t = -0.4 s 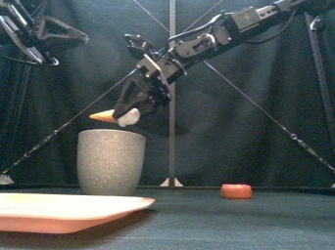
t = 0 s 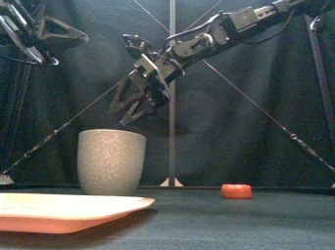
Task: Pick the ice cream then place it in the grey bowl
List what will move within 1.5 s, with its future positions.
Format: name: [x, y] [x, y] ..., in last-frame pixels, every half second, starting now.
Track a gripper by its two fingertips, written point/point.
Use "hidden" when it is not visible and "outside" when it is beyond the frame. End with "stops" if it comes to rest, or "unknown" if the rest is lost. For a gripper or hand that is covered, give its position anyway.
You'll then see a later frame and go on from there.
right gripper: [111, 115]/[122, 124] [145, 45]/[150, 62] [197, 36]/[200, 46] [249, 27]/[250, 31]

